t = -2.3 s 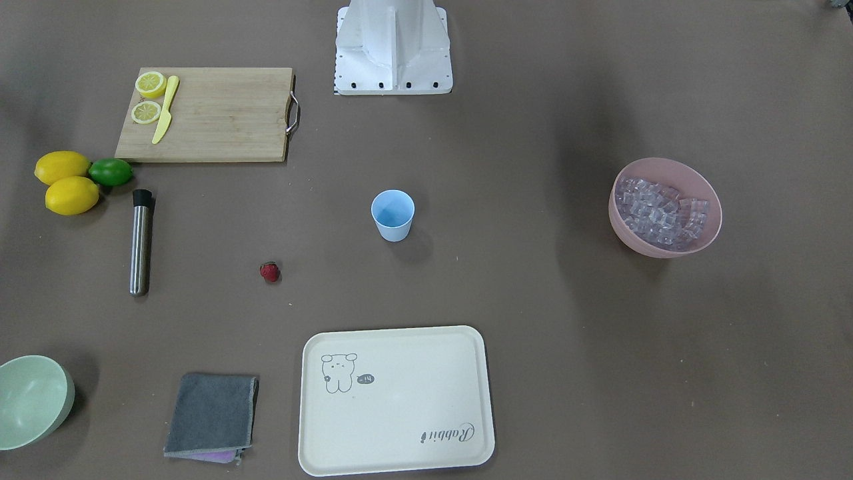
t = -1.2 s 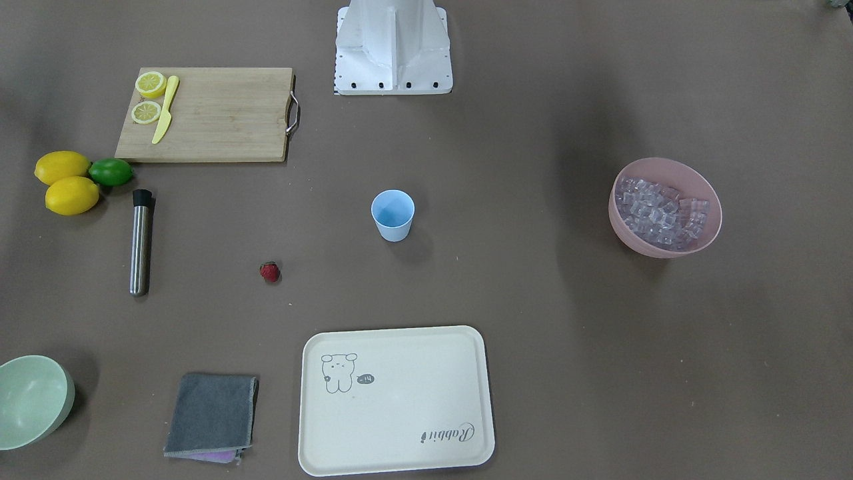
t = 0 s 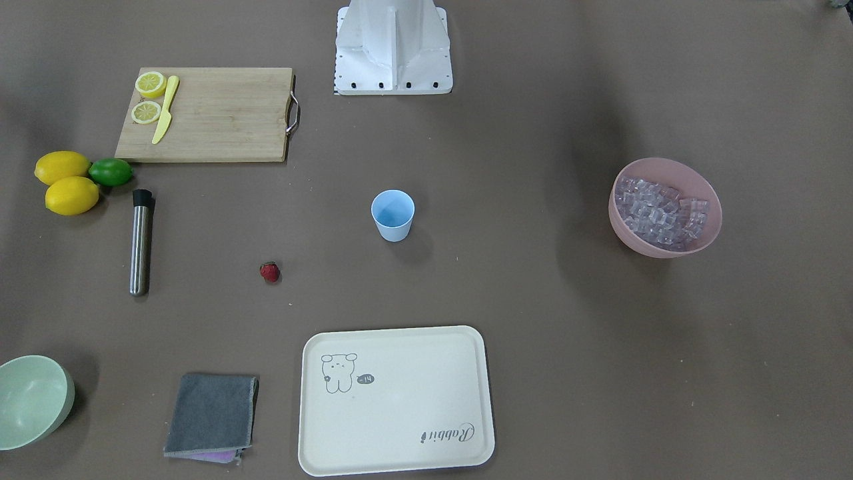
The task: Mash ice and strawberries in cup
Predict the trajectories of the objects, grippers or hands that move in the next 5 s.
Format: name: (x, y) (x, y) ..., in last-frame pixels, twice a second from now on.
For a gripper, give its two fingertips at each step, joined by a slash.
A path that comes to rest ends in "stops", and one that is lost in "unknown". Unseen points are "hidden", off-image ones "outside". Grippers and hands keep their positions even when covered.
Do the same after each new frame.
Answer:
robot's left gripper: outside outside/(841, 181) (796, 200)/(747, 183) (719, 206)/(675, 191) (674, 209)/(632, 197) (670, 211)/(627, 199) (668, 213)/(626, 201) (669, 214)/(626, 202) stops

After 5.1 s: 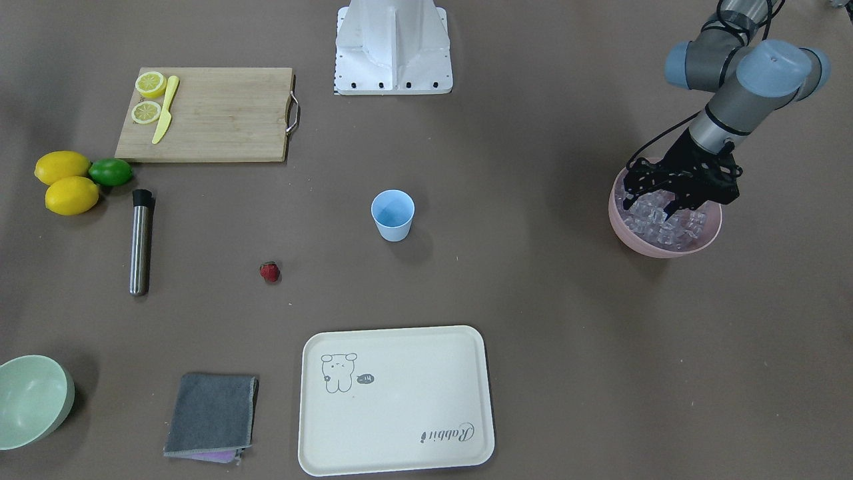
clear ice cube: (644, 211) (644, 211) (642, 209) (640, 208) (637, 207) (585, 209) (524, 209) (458, 203) (409, 199) (405, 199) (401, 200)
robot's left gripper: (662, 217)/(625, 206) (650, 217)/(629, 211) (649, 214)/(628, 207) (651, 209)/(630, 201) (646, 211)/(625, 202) (618, 218)/(596, 208) (531, 219)/(510, 210) (439, 213)/(417, 205) (418, 207)/(396, 199) (415, 209)/(394, 201) (409, 207)/(389, 200)

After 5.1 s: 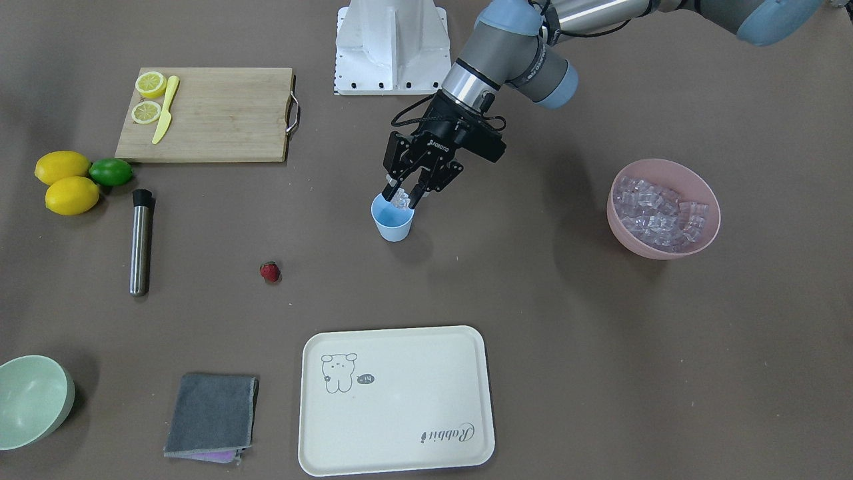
clear ice cube: (400, 200) (398, 206) (396, 211) stops
robot's left gripper: (408, 206)/(388, 199) (408, 208)/(388, 202) (417, 205)/(381, 194) (421, 201)/(382, 187) (483, 181)/(436, 171) (588, 182)/(538, 170) (670, 196)/(619, 182) (674, 218)/(629, 205) (667, 220)/(638, 211) stops

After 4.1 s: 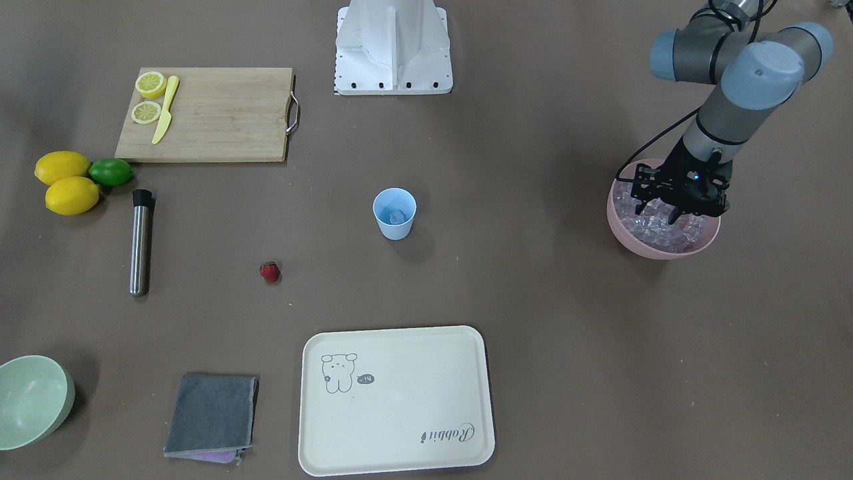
clear ice cube: (658, 221) (658, 221) (658, 221) (660, 222) (662, 223) (618, 222) (560, 220) (480, 215) (419, 211) (408, 213) (397, 216)
robot's left gripper: (669, 221)/(639, 212) (670, 221)/(642, 213) (668, 222)/(643, 214) (667, 222)/(643, 215) (664, 221)/(652, 217) (665, 217)/(652, 212) (562, 219)/(551, 215) (455, 212)/(444, 209) (409, 203)/(398, 200) (413, 196)/(385, 190) (443, 192)/(399, 183)

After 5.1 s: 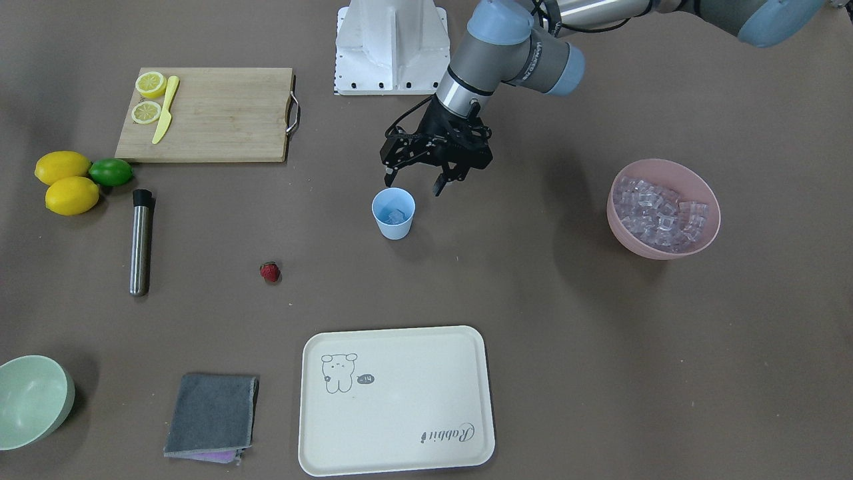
robot's left gripper: (459, 189)/(413, 180) (590, 166)/(538, 160) (750, 165)/(691, 160) outside/(839, 166) outside outside outside outside outside outside/(848, 128) outside/(848, 129)
robot's right gripper: outside outside outside outside outside (104, 226)/(48, 231) (243, 248)/(193, 250) (290, 264)/(241, 266) (293, 264)/(246, 266) (284, 267)/(259, 268) (284, 267)/(268, 268)

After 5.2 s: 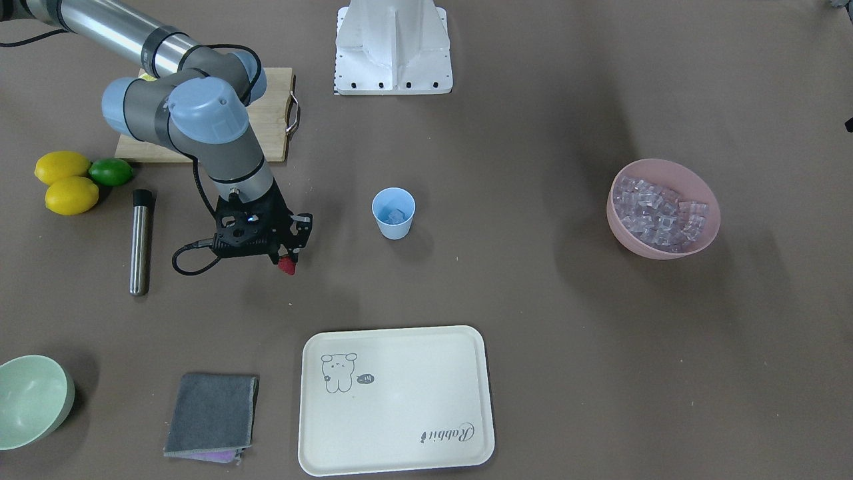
red strawberry: (285, 265) (326, 237) (367, 208) (392, 203) (401, 217) stops
robot's left gripper: outside/(849, 129) outside/(851, 130) outside outside outside outside outside outside outside outside outside
robot's right gripper: (296, 260)/(280, 262) (370, 212)/(353, 215) (394, 192)/(377, 195) (407, 184)/(372, 190) (401, 178)/(350, 186) (352, 207)/(299, 210) (254, 236)/(198, 243) (198, 256)/(142, 261) (165, 268)/(111, 270) (160, 265)/(109, 268) (168, 262)/(120, 264)

